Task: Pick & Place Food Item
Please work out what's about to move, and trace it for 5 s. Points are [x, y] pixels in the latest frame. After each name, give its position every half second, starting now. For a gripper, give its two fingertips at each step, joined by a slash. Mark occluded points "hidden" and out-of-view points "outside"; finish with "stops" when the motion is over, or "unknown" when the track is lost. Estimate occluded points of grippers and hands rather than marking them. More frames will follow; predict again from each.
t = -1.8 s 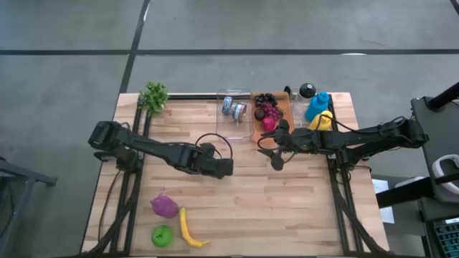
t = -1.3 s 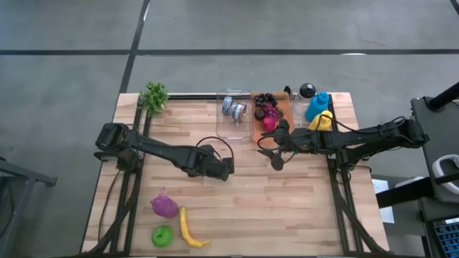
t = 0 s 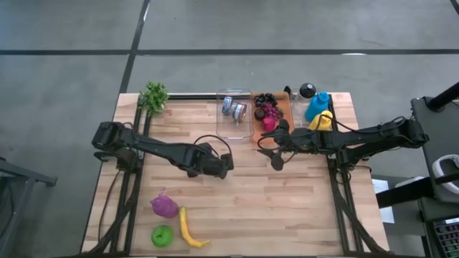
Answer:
robot's left gripper: [218, 165]/[218, 165] [217, 165]/[220, 164] [212, 167]/[222, 163] [212, 168]/[223, 162] [212, 169]/[222, 163] [213, 166]/[224, 160] [211, 167]/[222, 161] [206, 168]/[218, 162] [206, 167]/[218, 162] [207, 167]/[219, 161] [211, 166]/[219, 162]

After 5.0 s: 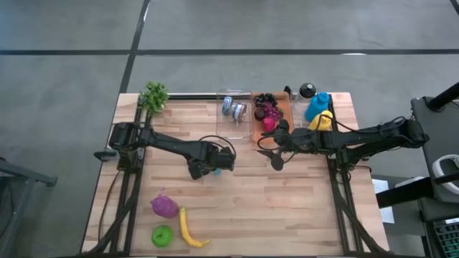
small can with teal label: [216, 168] [216, 168] [216, 168] [215, 167] [214, 167] [214, 167] [214, 167] [214, 167] [213, 166] [213, 163] [211, 157]
robot's left gripper: [211, 166]/[219, 162] [211, 167]/[218, 164] [212, 166]/[218, 165] [212, 166]/[217, 165] [212, 164]/[218, 165] [212, 165]/[218, 166] [212, 164]/[218, 165] [212, 164]/[217, 166] [212, 164]/[217, 166] [211, 162]/[217, 163] [210, 156]/[216, 158]

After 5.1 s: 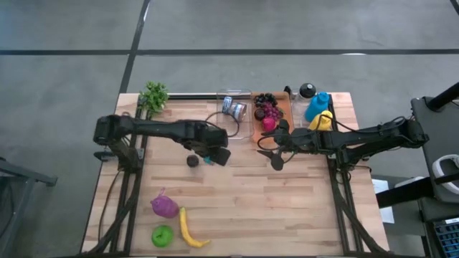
small can with teal label: [211, 156] hidden hidden hidden hidden hidden [229, 129] stops
robot's left gripper: [210, 154]/[215, 156] [209, 137]/[213, 141] [227, 118]/[230, 124] [230, 123]/[233, 128] [230, 124]/[233, 129] [231, 125]/[234, 130] [230, 125]/[235, 131] [231, 122]/[237, 130] [231, 121]/[238, 130] [232, 118]/[239, 128] [223, 113]/[229, 123]

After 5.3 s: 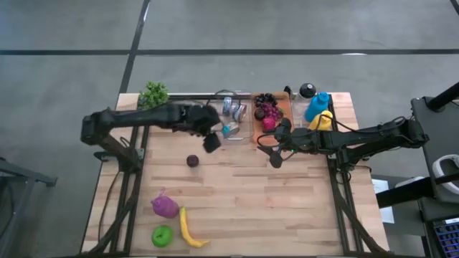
dark round fruit: [192, 161] hidden [192, 161] [192, 161] [194, 161] [202, 159] [200, 154] [205, 155] [210, 157] [212, 161] [214, 162]
robot's left gripper: [211, 126]/[216, 135] [197, 153]/[199, 163] [190, 157]/[191, 166] [187, 154]/[188, 164] [185, 156]/[186, 164] [196, 153]/[197, 161] [193, 144]/[195, 151] [197, 135]/[199, 142] [202, 145]/[204, 152] [207, 148]/[208, 155] [206, 151]/[207, 157]

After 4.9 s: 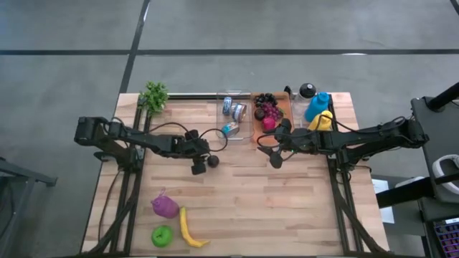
dark round fruit: [213, 161] [218, 164] [226, 168] [233, 173] [236, 173] [236, 173] [236, 173] [236, 173] [237, 176] stops
robot's left gripper: [205, 150]/[206, 156] [211, 154]/[212, 160] [219, 158]/[220, 164] [232, 161]/[233, 167] [235, 158]/[236, 165] [224, 153]/[225, 160] [214, 146]/[216, 153] stops
robot's right gripper: [258, 148]/[263, 133] [258, 147]/[263, 133] [258, 147]/[263, 133] [258, 147]/[263, 133] [258, 147]/[263, 133] [258, 148]/[262, 133] [252, 162]/[254, 148] [241, 177]/[241, 163] [234, 182]/[233, 170] stops

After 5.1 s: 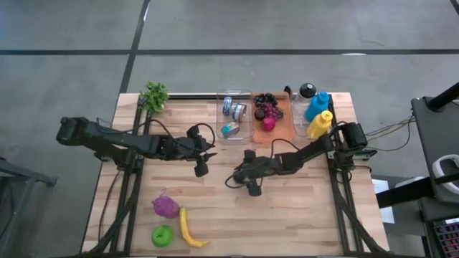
dark round fruit: [239, 176] [239, 176] [239, 176] [239, 176] [239, 176] [239, 176] [241, 172] [247, 165] hidden hidden hidden
robot's right gripper: [236, 182]/[235, 170] [236, 182]/[235, 170] [237, 183]/[236, 170] [237, 183]/[236, 170] [237, 181]/[236, 171] [237, 181]/[236, 171] [238, 178]/[237, 168] [247, 166]/[247, 155] [259, 133]/[265, 124] [265, 121]/[272, 115] [266, 124]/[273, 118]

